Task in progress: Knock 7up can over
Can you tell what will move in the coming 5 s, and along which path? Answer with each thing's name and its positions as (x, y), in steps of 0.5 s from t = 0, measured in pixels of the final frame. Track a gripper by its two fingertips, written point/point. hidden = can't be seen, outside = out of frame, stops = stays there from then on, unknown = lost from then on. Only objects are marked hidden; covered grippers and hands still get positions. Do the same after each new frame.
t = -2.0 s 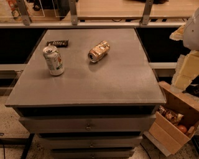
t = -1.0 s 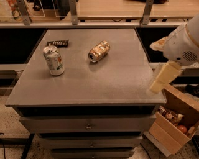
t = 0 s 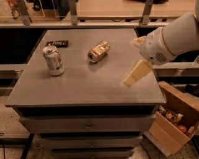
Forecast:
robot gripper with yellow fingers: (123, 85)/(131, 42) (113, 82)/(122, 42) (98, 79)/(107, 42) (86, 75)/(95, 42) (77, 73)/(88, 42) (72, 73)/(83, 41) (67, 73)/(79, 42) (63, 76)/(76, 44) (60, 77)/(73, 45) (57, 77)/(70, 46) (54, 78)/(68, 47)

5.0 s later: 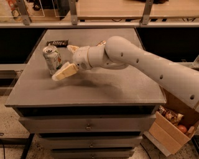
silver 7up can: (54, 61) (54, 61) (54, 61) (54, 61) (53, 60) (56, 58) (60, 55) (69, 53) (81, 56) (94, 59) (108, 61)
robot gripper with yellow fingers: (54, 78)/(68, 47) (53, 78)/(67, 48) (51, 77)/(64, 48) (49, 74)/(61, 49) (48, 67)/(57, 52) (51, 65)/(59, 52) (56, 63)/(63, 49) (66, 61)/(71, 47) (81, 65)/(83, 51) (95, 68)/(95, 55) (109, 70)/(108, 57)

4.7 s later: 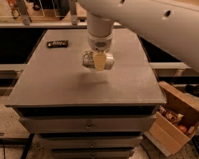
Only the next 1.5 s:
silver 7up can: (98, 61) (113, 61) (119, 62) (120, 63)
robot gripper with yellow fingers: (99, 70)/(99, 57) (114, 70)/(112, 57) (120, 71)/(118, 58) (122, 72)/(120, 59)

